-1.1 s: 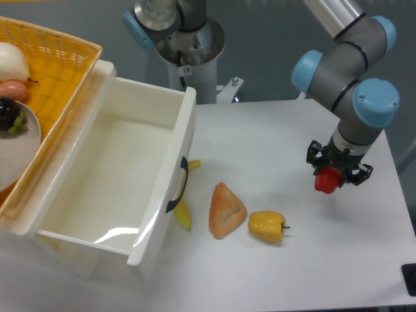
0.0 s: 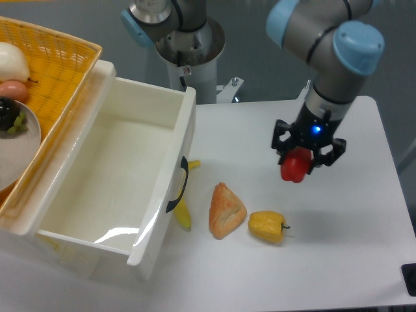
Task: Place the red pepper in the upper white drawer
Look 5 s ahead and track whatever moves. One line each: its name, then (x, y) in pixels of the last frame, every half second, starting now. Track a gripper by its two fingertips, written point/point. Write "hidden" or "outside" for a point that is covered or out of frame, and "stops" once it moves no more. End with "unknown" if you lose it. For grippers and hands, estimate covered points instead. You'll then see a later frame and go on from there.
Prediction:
red bell pepper: (296, 165) (244, 163) (194, 156) (147, 144) (135, 144) (128, 149) (125, 159) (124, 164) (123, 169) (122, 175) (123, 177)
gripper: (292, 169)/(282, 165) (245, 168)/(235, 163) (188, 163)/(177, 156) (144, 150)/(135, 142) (136, 147)/(130, 137) (129, 153)/(124, 142) (129, 162)/(124, 152) (128, 169)/(123, 159) (128, 173)/(123, 163) (126, 175)/(122, 164) (130, 184)/(119, 159)

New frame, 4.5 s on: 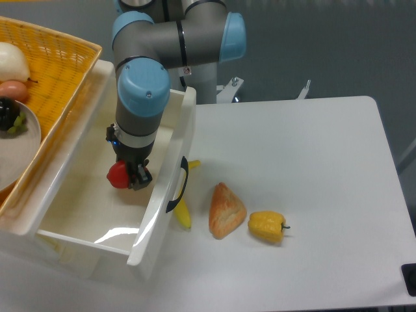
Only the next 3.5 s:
gripper: (126, 175)/(122, 164) (130, 184)/(119, 159) (128, 188)/(115, 157) (138, 191)/(117, 160) (157, 191)/(125, 159) (213, 191)/(173, 165) (267, 192)/(229, 176) (307, 192)/(274, 175)

